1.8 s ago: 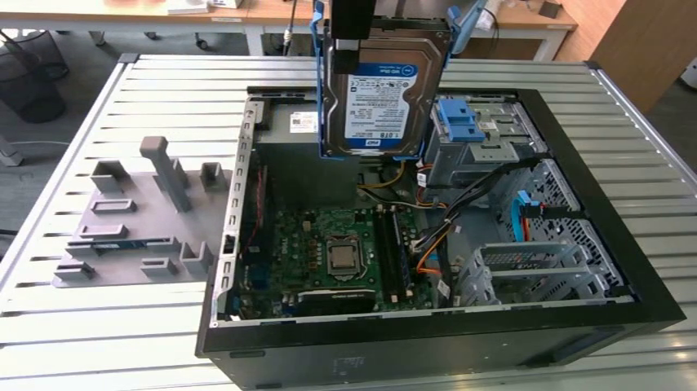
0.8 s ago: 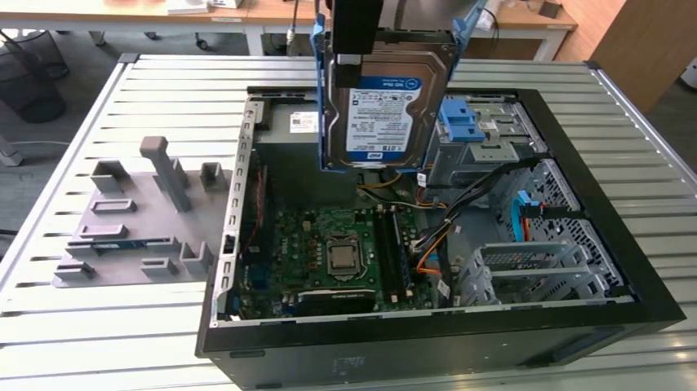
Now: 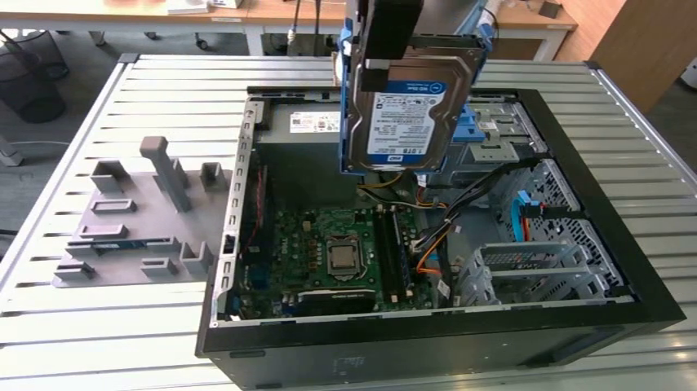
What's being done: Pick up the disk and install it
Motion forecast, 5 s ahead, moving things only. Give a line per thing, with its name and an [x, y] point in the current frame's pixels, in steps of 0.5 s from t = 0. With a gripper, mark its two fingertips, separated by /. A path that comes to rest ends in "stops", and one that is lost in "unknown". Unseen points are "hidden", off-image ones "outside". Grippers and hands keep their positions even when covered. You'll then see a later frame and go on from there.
hard disk in blue caddy: [407, 104] [410, 113] [414, 121] [421, 129] [427, 131] [432, 138] [436, 146] [444, 153] [450, 160] [454, 166] [455, 168]
gripper: [368, 70]/[370, 89] [370, 78]/[372, 97] [372, 89]/[374, 110] [381, 94]/[384, 115] [390, 96]/[393, 117] [391, 102]/[395, 125] [393, 112]/[397, 136] [402, 119]/[406, 143] [409, 125]/[415, 150] [411, 130]/[416, 155] [411, 131]/[416, 156]

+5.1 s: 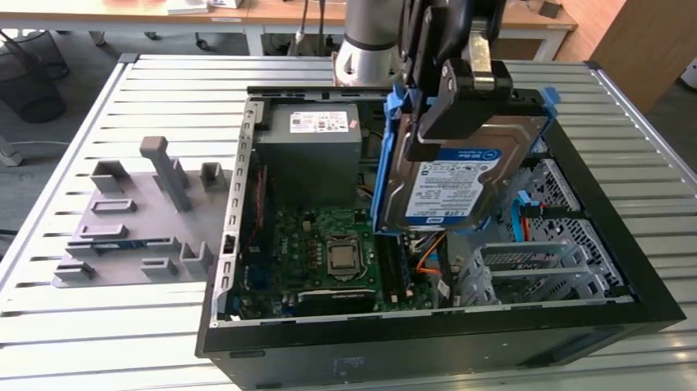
hard disk in blue caddy: [455, 168] [458, 172] [463, 176] [472, 181] [481, 186] [490, 191] [502, 195] [518, 198] [537, 200] [545, 201] [547, 201]
gripper: [411, 132]/[417, 157] [412, 136]/[418, 161] [418, 140]/[424, 165] [425, 145]/[431, 171] [437, 149]/[444, 176] [447, 159]/[455, 185] [462, 163]/[471, 190] [479, 165]/[489, 192] [495, 167]/[506, 194] [505, 167]/[517, 194] [506, 167]/[518, 194]

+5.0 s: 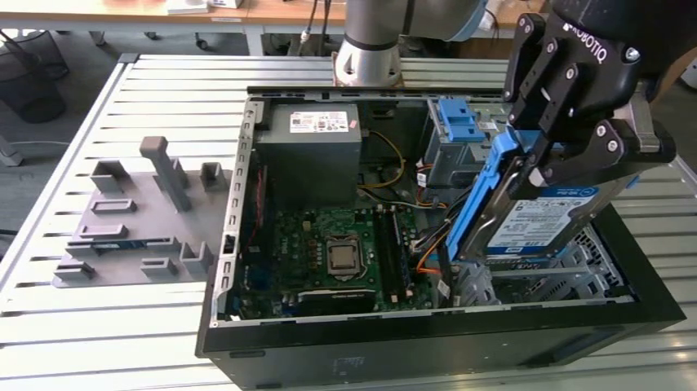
hard disk in blue caddy: [547, 201] [555, 201] [561, 202] [562, 202] [564, 202] [569, 204] [573, 205] [578, 206] [582, 208] stops
gripper: [506, 167]/[518, 194] [514, 168]/[526, 195] [520, 169]/[532, 195] [520, 169]/[532, 195] [522, 169]/[535, 196] [528, 170]/[541, 197] [532, 172]/[546, 198] [542, 174]/[556, 200] [549, 175]/[563, 201] stops

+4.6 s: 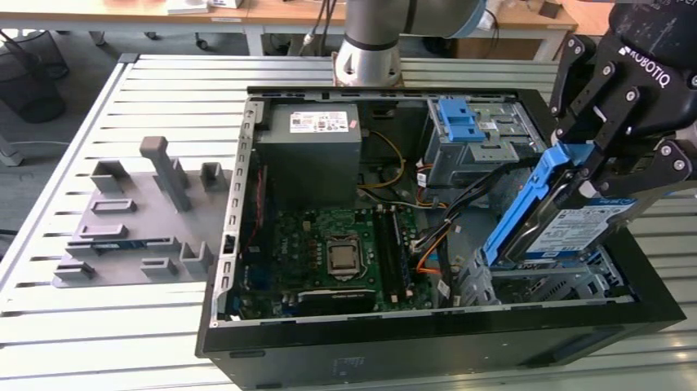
hard disk in blue caddy: [587, 211] [585, 213] [584, 214] [582, 216] [581, 218] [578, 220] [575, 223] [572, 225] [570, 227] stops
gripper: [550, 177]/[564, 203] [549, 179]/[563, 205] [548, 182]/[561, 208] [546, 184]/[560, 210] [545, 186]/[558, 212] [544, 189]/[557, 214] [542, 191]/[555, 217] [540, 194]/[553, 220] [538, 196]/[551, 222] stops

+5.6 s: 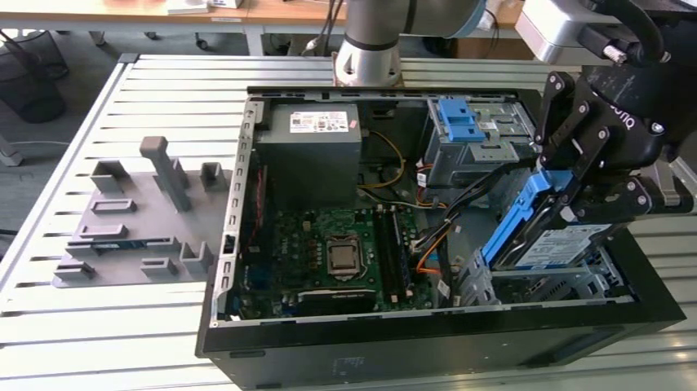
hard disk in blue caddy: [566, 230] [565, 232] [560, 236] [556, 239] [552, 243] [547, 247] [537, 257] [519, 274] stops
gripper: [536, 200]/[548, 225] [534, 202]/[546, 227] [531, 206]/[543, 231] [528, 211]/[539, 236] [525, 216]/[536, 241] [521, 221]/[532, 246] [518, 226]/[528, 250] [516, 225]/[529, 255] [515, 222]/[530, 258] [516, 228]/[527, 252] [520, 237]/[522, 243]

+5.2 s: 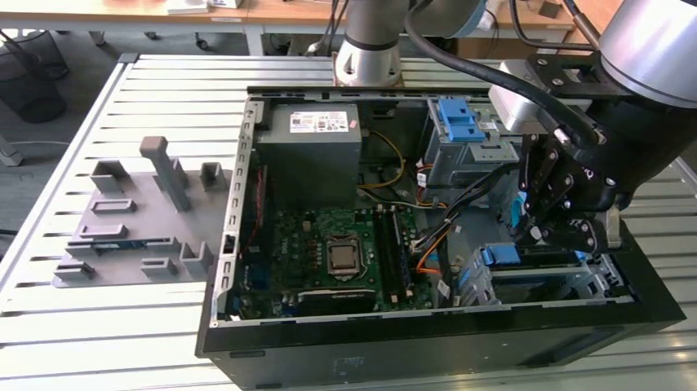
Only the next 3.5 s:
gripper: [521, 240]/[521, 240] [521, 240]/[521, 240] [521, 240]/[521, 240] [521, 240]/[521, 240] [533, 239]/[533, 240] [554, 238]/[555, 239] [569, 237]/[569, 238] [569, 231]/[569, 231]

